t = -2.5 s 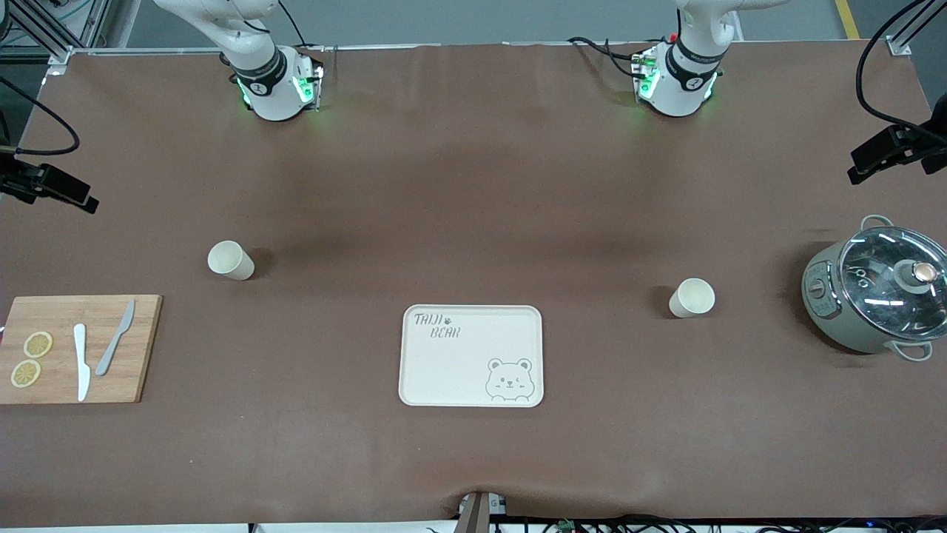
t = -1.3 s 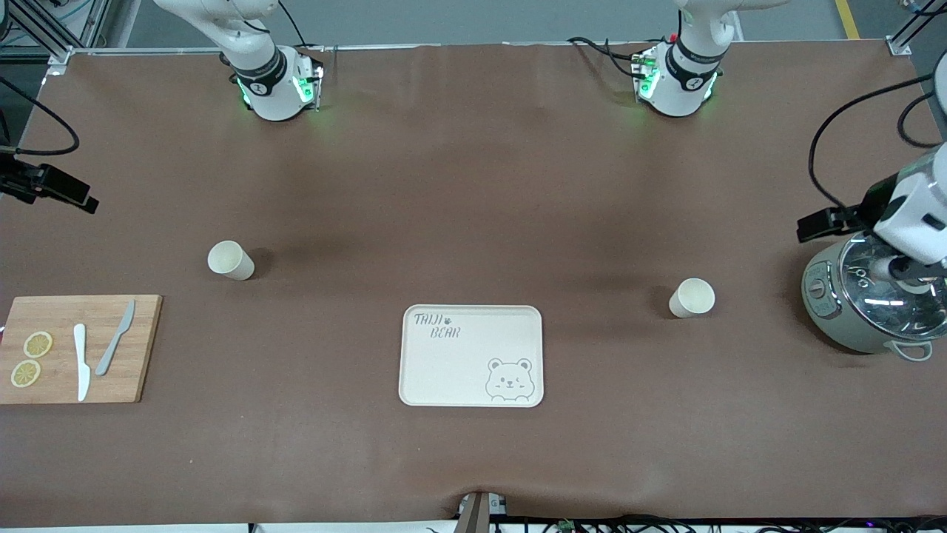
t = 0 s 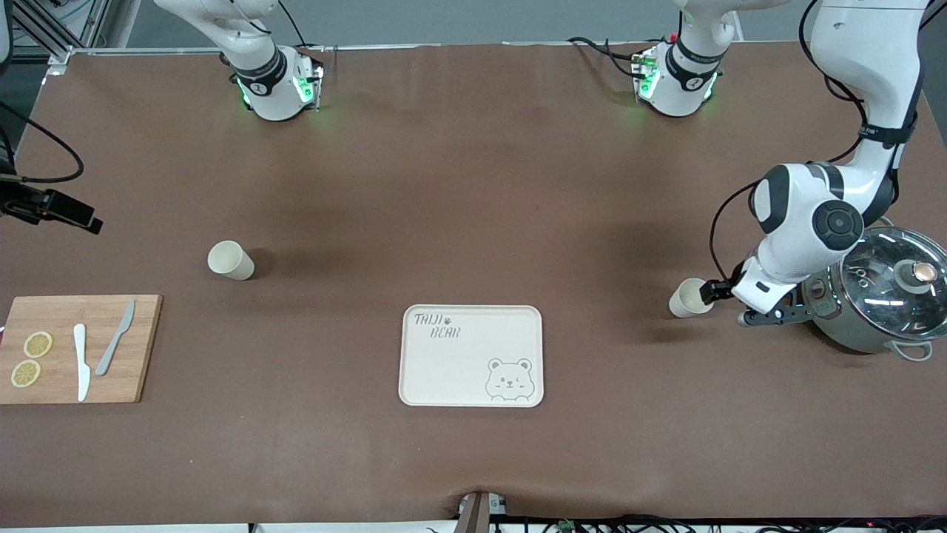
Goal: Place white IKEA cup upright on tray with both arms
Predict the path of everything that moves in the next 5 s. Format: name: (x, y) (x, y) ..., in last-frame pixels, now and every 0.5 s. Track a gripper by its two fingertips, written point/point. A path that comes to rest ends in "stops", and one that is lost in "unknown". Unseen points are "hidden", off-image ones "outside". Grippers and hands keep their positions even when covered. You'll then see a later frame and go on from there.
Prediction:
white cup: (691, 298) (688, 298) (686, 299) (662, 311) (608, 330) (569, 339) (539, 338) (522, 335) stops
white cup: (231, 261) (231, 261) (231, 261) (231, 261) (231, 261) (231, 261) (231, 261) (231, 261) (230, 263) (232, 265) (241, 279)
robot's left gripper: (705, 300)/(737, 297) (703, 297)/(716, 296) (697, 299)/(699, 299) (678, 312)/(679, 312) (620, 331)/(621, 331) (579, 342)/(581, 342) (553, 341)/(554, 341) (533, 337)/(535, 337) (526, 337)/(541, 337) (522, 341)/(563, 339) (598, 333)/(646, 326)
robot's right gripper: (42, 220)/(98, 229) (52, 225)/(103, 235) (77, 229)/(126, 239) (110, 237)/(154, 247) (140, 238)/(181, 247) (164, 238)/(201, 247) (176, 246)/(212, 255) (192, 256)/(222, 263) (211, 260)/(215, 261) (215, 262)/(216, 262) (219, 276)/(220, 276)

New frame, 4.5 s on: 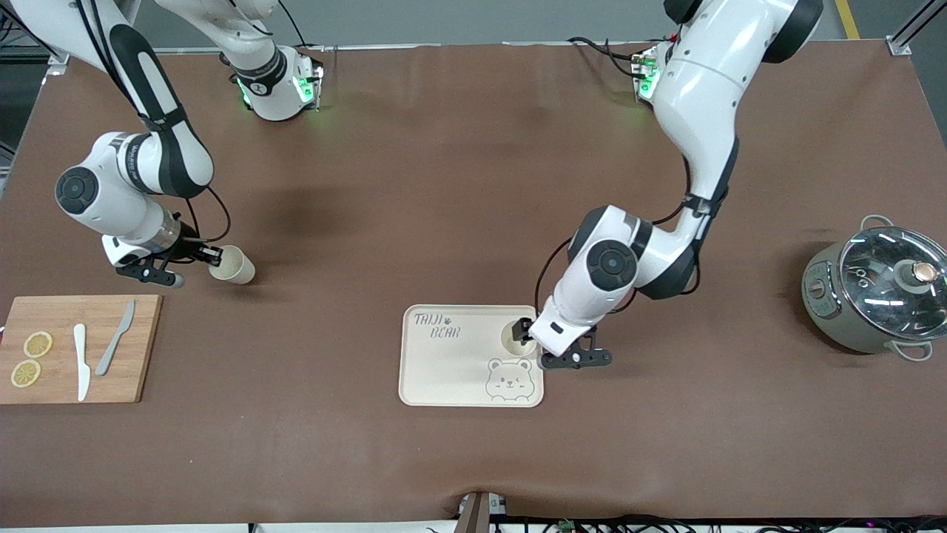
white cup: (232, 265) (241, 279) (315, 320) (382, 336) (423, 328) stops
robot's left gripper: (523, 342)/(564, 339) (600, 333)/(648, 326) (714, 319)/(762, 302) (798, 283)/(847, 260) (860, 249)/(911, 223) (867, 222)/(926, 202) (869, 194)/(932, 178) (853, 163)/(918, 151) (849, 161)/(913, 149) (839, 161)/(903, 150) (818, 161)/(882, 152)
robot's right gripper: (215, 262)/(216, 263) (220, 276)/(221, 276) (302, 313)/(303, 314) (377, 330)/(378, 331) (415, 318)/(416, 319) (416, 317)/(417, 318) (407, 314)/(419, 326) (383, 304)/(415, 331) (331, 288)/(363, 322) (250, 270)/(289, 305) (162, 249)/(213, 269)

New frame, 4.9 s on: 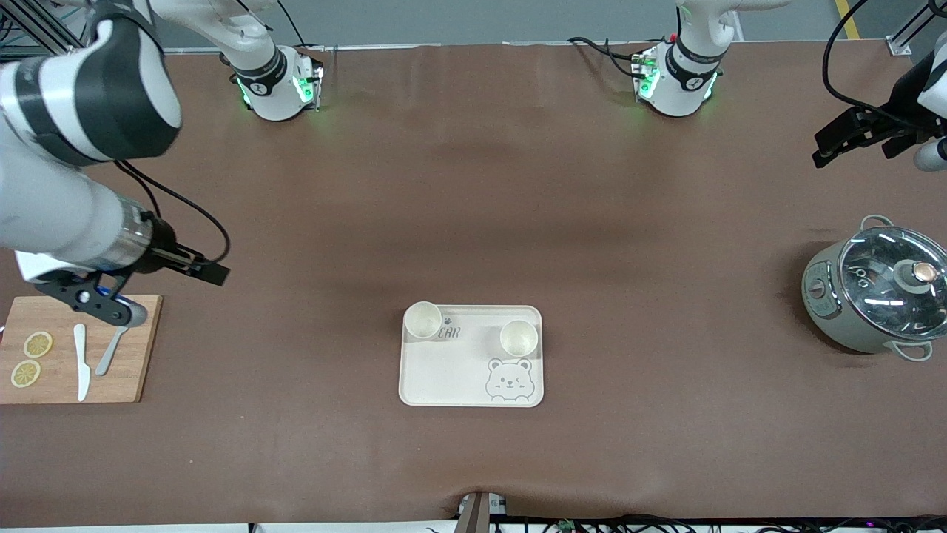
robot's left gripper: (818, 162)/(881, 153) (818, 160)/(882, 150) (812, 158)/(876, 150) (807, 163)/(870, 155) (801, 161)/(865, 154) (800, 164)/(863, 156) (800, 166)/(864, 159) stops
robot's right gripper: (173, 252)/(223, 275) (78, 225)/(135, 228) (16, 199)/(74, 197) (19, 177)/(84, 178) (8, 170)/(72, 173) (8, 169)/(71, 174) (10, 169)/(73, 174) (11, 168)/(74, 173) (11, 168)/(74, 173) (16, 169)/(78, 176) (29, 162)/(88, 170)

